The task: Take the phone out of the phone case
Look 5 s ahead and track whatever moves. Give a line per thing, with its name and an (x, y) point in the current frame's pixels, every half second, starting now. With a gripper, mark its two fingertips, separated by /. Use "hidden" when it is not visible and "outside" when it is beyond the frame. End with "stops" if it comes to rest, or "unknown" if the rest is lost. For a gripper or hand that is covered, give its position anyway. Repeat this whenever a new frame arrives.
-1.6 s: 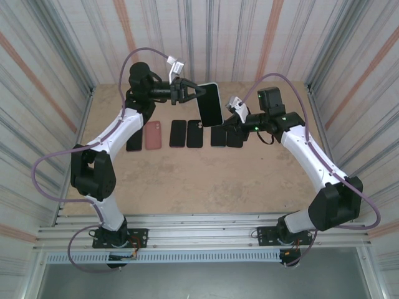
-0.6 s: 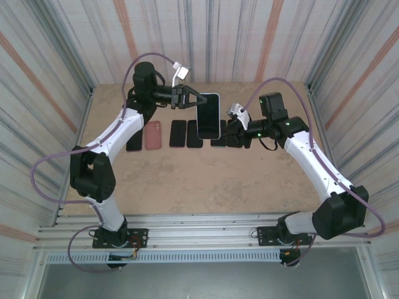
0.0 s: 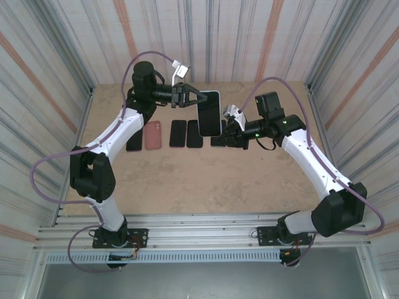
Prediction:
black smartphone: (209, 114) (209, 114) (210, 114) (211, 111) (213, 105) (215, 100) (213, 106) (218, 102) (220, 98) stops
light blue phone case: (209, 114) (209, 114) (210, 114) (211, 111) (213, 106) (215, 100) (213, 107) (218, 103) (221, 100) stops
robot's left gripper: (206, 97)/(206, 98) (206, 96)/(205, 96) (206, 97)/(206, 97) (208, 90)/(208, 90) (207, 85)/(207, 84) (208, 86)/(208, 84) (208, 94)/(208, 86) (202, 105)/(205, 92) (213, 116)/(214, 102) (218, 117)/(219, 102) (217, 113)/(217, 102)
robot's right gripper: (217, 141)/(218, 136) (218, 136)/(218, 133) (217, 134)/(218, 131) (215, 125)/(216, 123) (221, 113)/(222, 113) (222, 111)/(222, 112) (220, 115)/(220, 116) (223, 111)/(223, 112) (225, 108)/(225, 108) stops

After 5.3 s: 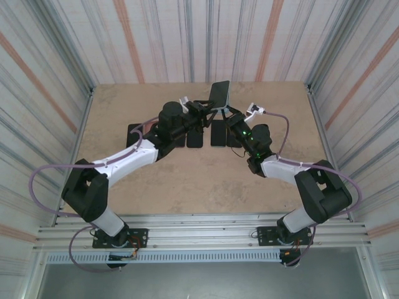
black smartphone: (219, 96) (220, 92) (222, 93) (228, 97) (242, 107) (257, 119) (259, 126) (261, 130) (261, 133) stops
light blue phone case: (219, 97) (221, 95) (236, 92) (263, 92) (276, 101) (285, 112) (284, 120) (281, 126) (279, 129) (278, 130) (276, 130)
robot's left gripper: (215, 109)/(215, 101) (216, 100)/(216, 98) (217, 102)/(217, 100) (222, 105)/(223, 103) (242, 117)/(242, 115) (255, 126)/(256, 125) (257, 133)/(258, 131) (260, 137)/(262, 132) (259, 145)/(262, 137) (256, 149)/(261, 137) (254, 151)/(259, 139)
robot's right gripper: (221, 105)/(222, 105) (222, 102)/(222, 103) (233, 105)/(234, 106) (263, 103)/(264, 104) (280, 110)/(281, 111) (288, 119)/(289, 120) (286, 127)/(287, 128) (285, 131)/(286, 132) (282, 135)/(283, 136) stops

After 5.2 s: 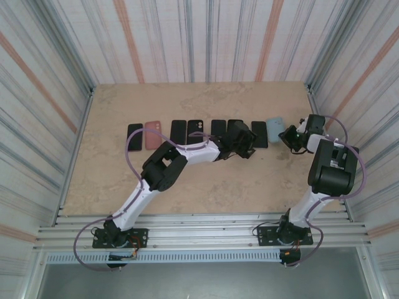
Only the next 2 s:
robot's left gripper: (254, 149)/(259, 136) (251, 138)/(256, 124) (226, 130)/(238, 117) (187, 123)/(205, 124) (133, 149)/(153, 149)
robot's right gripper: (279, 135)/(281, 137) (282, 135)/(286, 140) (276, 125)/(286, 132) (256, 127)/(272, 130) (270, 149)/(289, 155)

